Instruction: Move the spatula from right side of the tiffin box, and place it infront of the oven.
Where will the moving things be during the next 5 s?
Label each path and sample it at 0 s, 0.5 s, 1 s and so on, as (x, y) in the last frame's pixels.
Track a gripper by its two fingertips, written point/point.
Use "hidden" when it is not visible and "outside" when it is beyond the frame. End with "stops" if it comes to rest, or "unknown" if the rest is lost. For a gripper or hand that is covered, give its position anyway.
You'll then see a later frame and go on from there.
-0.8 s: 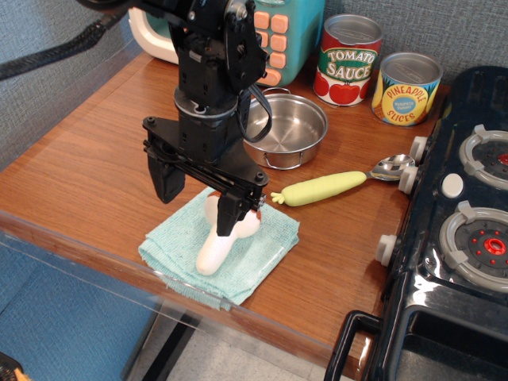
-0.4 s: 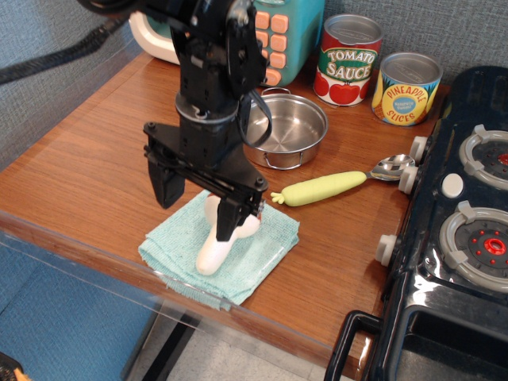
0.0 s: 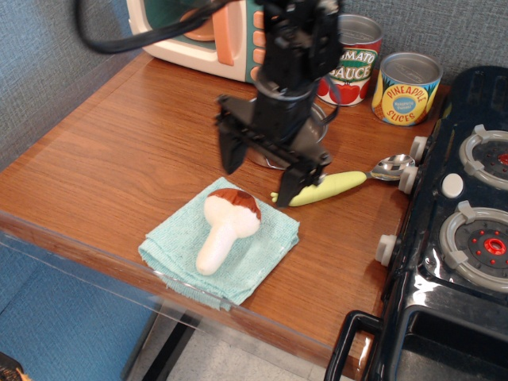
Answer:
spoon with yellow-green handle: (343, 181) (343, 181) (342, 180) (344, 181) (332, 180) (323, 119) (250, 78) (189, 79) (177, 110) (175, 125) (175, 129)
black robot gripper: (229, 173)/(281, 206) (287, 173)/(336, 206) (321, 173)/(366, 205) (323, 175)/(360, 200) (320, 177)/(347, 193) (314, 116)/(339, 127) (243, 73)/(268, 84) (183, 77)/(205, 86) (170, 108)/(191, 117) (161, 117)/(189, 129) (150, 111)/(190, 128)

